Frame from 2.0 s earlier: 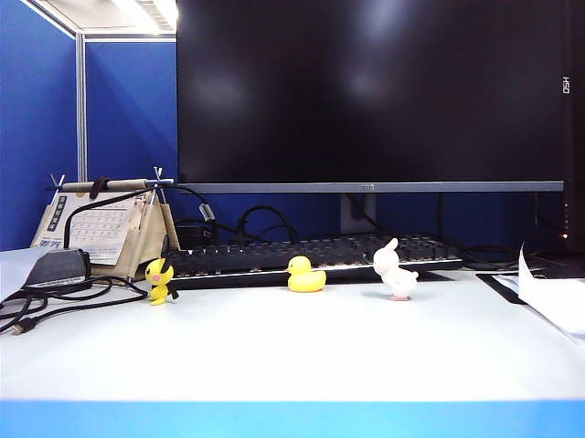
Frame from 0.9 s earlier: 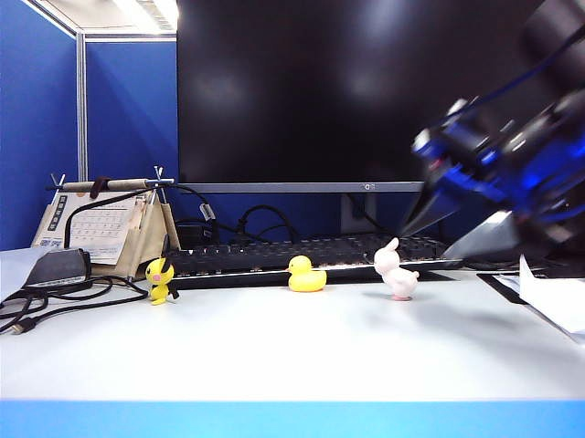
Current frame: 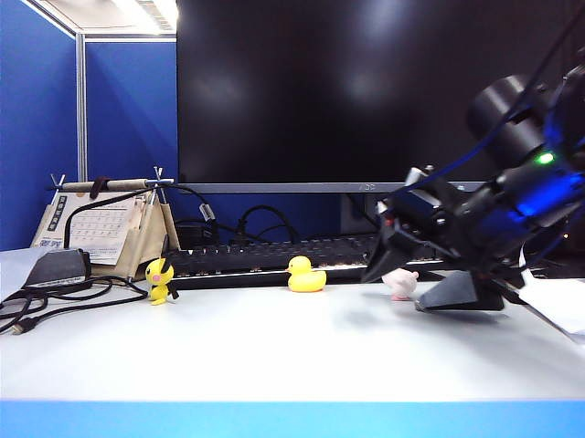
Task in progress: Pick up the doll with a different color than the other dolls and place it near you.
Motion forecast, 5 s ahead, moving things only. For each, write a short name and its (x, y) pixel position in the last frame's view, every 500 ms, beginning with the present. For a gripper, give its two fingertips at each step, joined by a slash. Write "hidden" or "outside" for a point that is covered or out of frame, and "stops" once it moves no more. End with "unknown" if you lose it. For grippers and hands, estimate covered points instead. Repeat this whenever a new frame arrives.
white rabbit doll: (395, 272) (395, 272) (395, 272) (395, 272) (395, 272) (384, 270) stops
robot's right gripper: (371, 293)/(424, 320) (396, 285)/(454, 309) (384, 267)/(439, 291) (371, 278)/(423, 303) (369, 279)/(418, 302) (382, 293)/(401, 303) (376, 289)/(402, 303) (363, 279)/(407, 300) (358, 279)/(397, 298) (364, 285)/(391, 298) (361, 285)/(387, 299)

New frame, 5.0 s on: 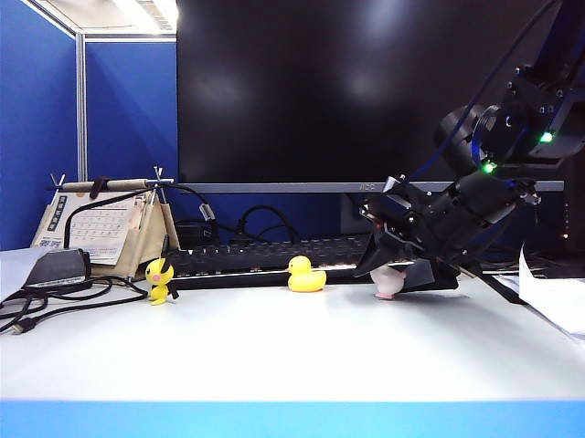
white rabbit doll: (386, 270) (395, 253) (386, 238) (346, 221) (331, 267) (315, 309) (308, 309) (304, 312) stops
robot's right gripper: (361, 285)/(387, 299) (366, 267)/(393, 281) (356, 248)/(383, 264) (287, 218)/(318, 235) (290, 286)/(325, 302) (266, 324)/(303, 337) (261, 335)/(297, 349) (260, 339)/(299, 354) (247, 335)/(298, 357) (238, 320)/(302, 351) (265, 218)/(319, 254)

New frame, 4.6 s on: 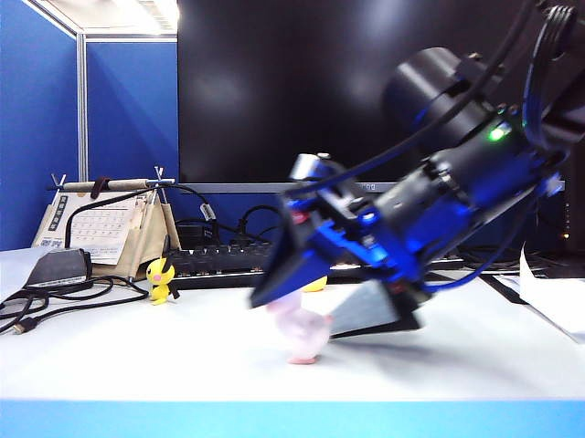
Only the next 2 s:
white rabbit doll: (298, 316) (304, 313) stops
robot's right gripper: (250, 313)/(314, 344) (268, 167)/(306, 195) (345, 157)/(349, 159) (481, 198)/(486, 201) outside

